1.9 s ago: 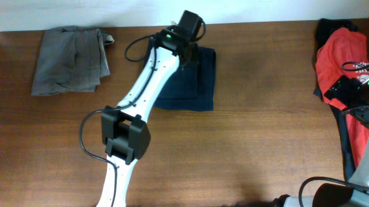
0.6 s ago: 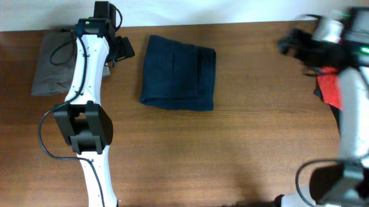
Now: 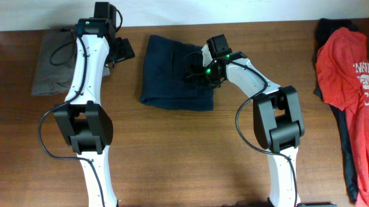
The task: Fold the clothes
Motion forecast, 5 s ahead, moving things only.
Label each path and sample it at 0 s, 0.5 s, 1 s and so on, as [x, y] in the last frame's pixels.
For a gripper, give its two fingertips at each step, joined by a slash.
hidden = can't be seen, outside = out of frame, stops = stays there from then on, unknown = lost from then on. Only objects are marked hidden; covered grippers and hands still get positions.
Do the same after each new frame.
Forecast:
navy blue shorts: [179, 75] [176, 75] [176, 76] [180, 78] [198, 84] [225, 87] [231, 89] [221, 90] [204, 91] [215, 93] [235, 90]
robot's right gripper: [183, 79]/[202, 82] [181, 82]/[190, 83] [187, 78]/[187, 78] [190, 71]/[190, 71] [205, 71]/[205, 71] [233, 72]/[233, 72] [217, 56]/[217, 56] [180, 53]/[180, 53] [185, 58]/[185, 58] [213, 68]/[213, 68] [236, 60]/[237, 60]

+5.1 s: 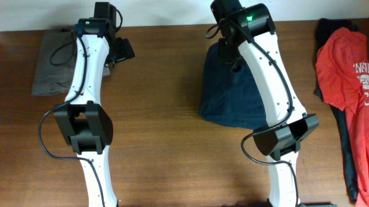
navy blue shorts: [238, 89] [236, 89] [234, 90] [234, 90] [234, 90] [234, 90] [229, 88] [234, 86] [246, 88] stops
robot's left gripper: [102, 66]/[127, 57] [109, 65]/[134, 56] [150, 62]/[175, 59] [174, 77]/[197, 76] [175, 77]/[198, 76] [174, 77]/[197, 76] [170, 75]/[193, 75] [167, 74]/[190, 74] [166, 74]/[190, 74] [167, 73]/[191, 76] [217, 75]/[234, 95]
robot's right gripper: [236, 59]/[239, 59] [244, 55]/[270, 56] [266, 62]/[279, 65] [245, 83]/[256, 86] [242, 78]/[254, 80] [246, 81]/[246, 81] [227, 70]/[227, 70] [243, 47]/[243, 47] [259, 57]/[259, 57] [260, 52]/[290, 57] [293, 68]/[319, 79]

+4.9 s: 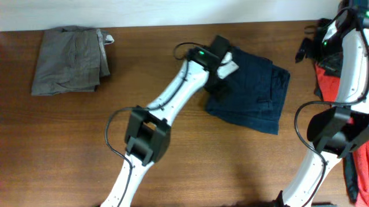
navy blue shorts: [248, 90] [248, 90] [248, 90] [248, 90] [239, 84] [220, 74] [213, 77] [207, 80] [206, 82] [200, 78] [190, 78]
robot's left gripper: [208, 78]/[225, 95] [256, 82]/[267, 109] [255, 85]/[265, 110] [251, 92]/[259, 112] [251, 96]/[251, 96] [210, 60]/[210, 60] [202, 57]/[202, 57] [196, 50]/[196, 50] [185, 52]/[185, 52] [147, 43]/[147, 43] [128, 51]/[129, 51]
robot's right gripper: [296, 62]/[323, 74] [290, 82]/[313, 95] [294, 81]/[316, 96] [304, 83]/[325, 100] [301, 82]/[321, 99] [263, 75]/[280, 85] [224, 72]/[224, 72] [222, 85]/[222, 85] [222, 91]/[223, 91] stops

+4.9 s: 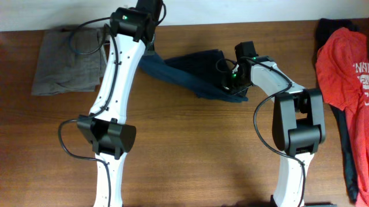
navy blue shorts: [195, 75] [173, 91] [171, 94] [171, 94] [171, 94] [173, 93] [185, 92] [195, 91] [206, 92] [213, 93] [213, 93]
robot's left gripper: [130, 51]/[130, 51] [107, 52]/[133, 49] [93, 60]/[127, 56] [97, 62]/[129, 58] [97, 60]/[129, 57] [97, 60]/[129, 57] [99, 60]/[130, 57] [119, 79]/[147, 75] [127, 92]/[152, 88] [135, 90]/[159, 88] [139, 98]/[158, 93]
robot's right gripper: [222, 91]/[222, 91] [219, 89]/[222, 91] [238, 87]/[238, 87] [213, 83]/[213, 83] [208, 85]/[208, 85] [220, 83]/[220, 83] [230, 79]/[230, 79] [253, 82]/[253, 82] [268, 87]/[268, 87] [255, 63]/[279, 74] [254, 59]/[279, 67]

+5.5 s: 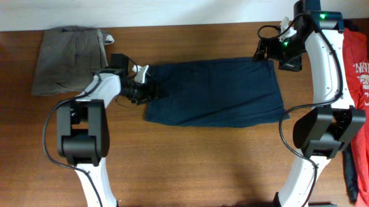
navy blue shorts: [213, 93] [208, 95] [170, 91] [153, 86] [144, 83] [140, 76] [147, 70] [157, 69] [145, 68] [149, 77] [152, 81]
robot's left gripper: [158, 99]/[169, 95] [150, 101]/[150, 101] [112, 82]/[112, 82] [97, 71]/[98, 71] [101, 67]/[101, 67] [99, 57]/[99, 57] [116, 48]/[116, 48] [126, 45]/[126, 45] [102, 49]/[102, 49] [113, 43]/[116, 42] [144, 49]/[144, 49]
robot's right gripper: [254, 60]/[278, 68] [254, 60]/[278, 68] [254, 59]/[278, 67] [230, 63]/[254, 67] [211, 81]/[212, 81] [199, 93]/[200, 93] [190, 96]/[190, 96] [189, 96]/[189, 96] [190, 101]/[190, 101] [177, 103]/[177, 103] [192, 94]/[192, 94]

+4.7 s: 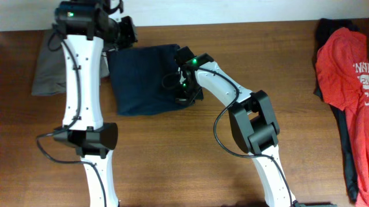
navy blue shorts: [152, 81] [152, 81] [152, 81] [152, 81] [151, 81] [150, 81] [160, 77] [173, 75] [182, 73] stops
robot's left gripper: [131, 42]/[133, 41] [143, 49]/[144, 49] [119, 55]/[137, 49] [119, 56]/[136, 50] [119, 56]/[137, 50] [119, 56]/[136, 50] [117, 56]/[135, 50] [117, 56]/[135, 50] [115, 57]/[136, 51] stops
robot's right gripper: [180, 103]/[180, 103] [196, 82]/[202, 83] [157, 84]/[172, 84] [161, 88]/[176, 87] [163, 88]/[172, 87] [167, 87]/[168, 87] [174, 70]/[174, 70] [195, 62]/[195, 62] [207, 63]/[228, 60] [177, 63]/[179, 63] [167, 89]/[169, 89]

